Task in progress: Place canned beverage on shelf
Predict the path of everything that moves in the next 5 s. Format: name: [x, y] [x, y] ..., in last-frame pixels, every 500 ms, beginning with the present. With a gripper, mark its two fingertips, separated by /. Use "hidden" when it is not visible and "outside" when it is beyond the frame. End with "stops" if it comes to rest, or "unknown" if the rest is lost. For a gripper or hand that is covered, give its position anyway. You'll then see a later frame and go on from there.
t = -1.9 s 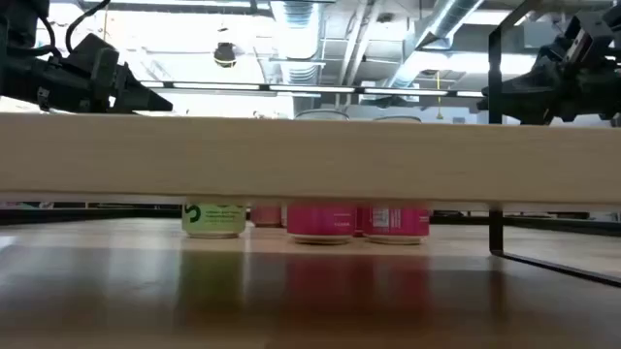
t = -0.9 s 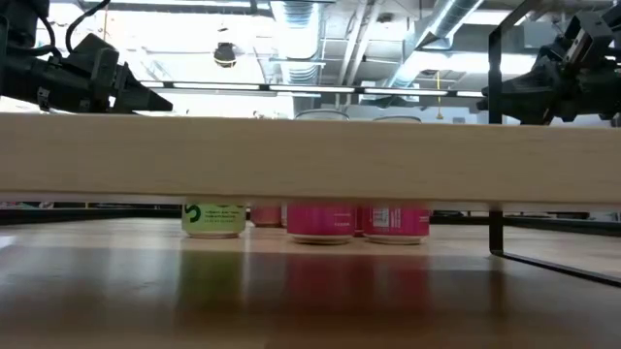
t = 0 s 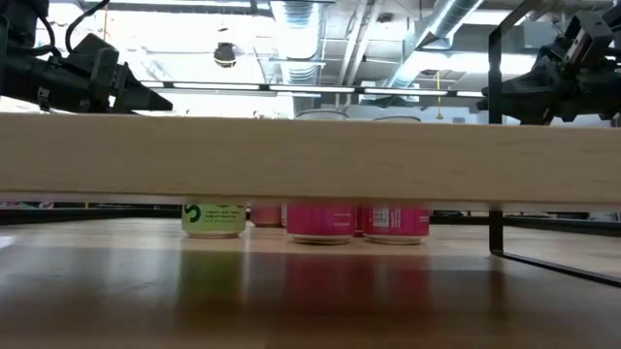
left gripper: [173, 106]/[172, 110] [174, 98]/[163, 125] [175, 92]/[159, 137] [174, 95]/[158, 142] [175, 91]/[160, 140] [166, 40]/[170, 93] [158, 11]/[169, 67] [158, 14]/[168, 68] [162, 20]/[170, 76] [163, 25]/[171, 80] [165, 30]/[172, 83]
right gripper: [481, 91]/[477, 106] [481, 91]/[477, 106] [481, 90]/[476, 106] [480, 73]/[477, 88] [491, 37]/[489, 52] [493, 8]/[489, 32] [441, 6]/[444, 35] [403, 61]/[410, 76] [394, 115]/[402, 128] [390, 133]/[397, 146] [385, 151]/[392, 165]

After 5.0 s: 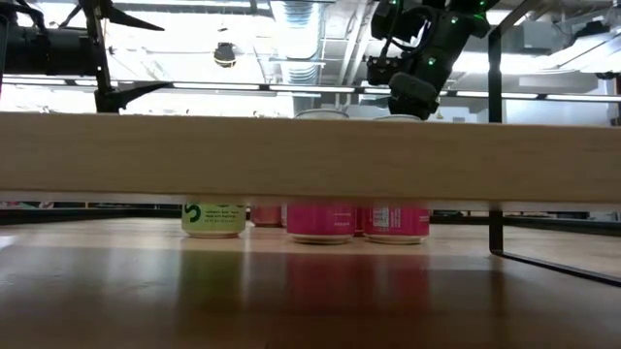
silver Diet Coke can: hidden hidden hidden hidden hidden hidden [361, 14] hidden hidden [223, 3] [198, 8]
left gripper: [165, 30]/[172, 83] [166, 34]/[173, 86] [167, 34]/[173, 86] [167, 34]/[173, 86] [168, 37]/[171, 89] [168, 36]/[171, 89] [166, 32]/[171, 87] [161, 22]/[171, 81] [155, 12]/[172, 76] stops
right gripper: [385, 151]/[392, 165] [388, 140]/[396, 152] [397, 143]/[407, 157] [395, 162]/[404, 176] [396, 154]/[405, 169] outside outside outside outside outside outside

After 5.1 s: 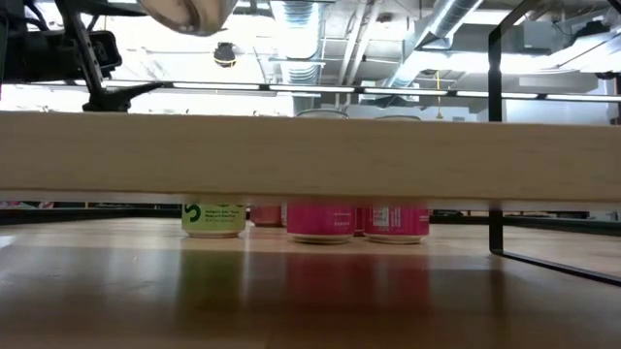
silver Diet Coke can: [191, 10] [282, 47] [312, 63] [320, 70] [312, 71] [305, 60] stops
left gripper: [150, 15]/[165, 84] [151, 31]/[165, 98] [152, 37]/[165, 103] [152, 39]/[165, 106] [152, 39]/[165, 105] [143, 35]/[155, 101] [109, 22]/[113, 81] [62, 14]/[65, 65] [39, 0]/[37, 45] outside outside
right gripper: outside outside [297, 32]/[366, 27] [294, 34]/[362, 26] [288, 39]/[357, 37] [278, 7]/[357, 47] outside outside outside outside outside

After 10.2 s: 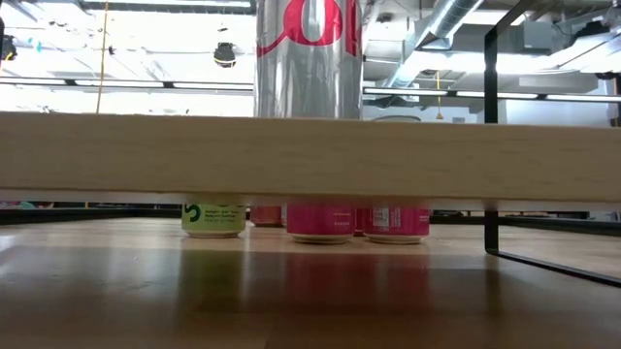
silver Diet Coke can: [309, 60] [262, 56] [158, 44] hidden hidden hidden hidden hidden hidden hidden hidden

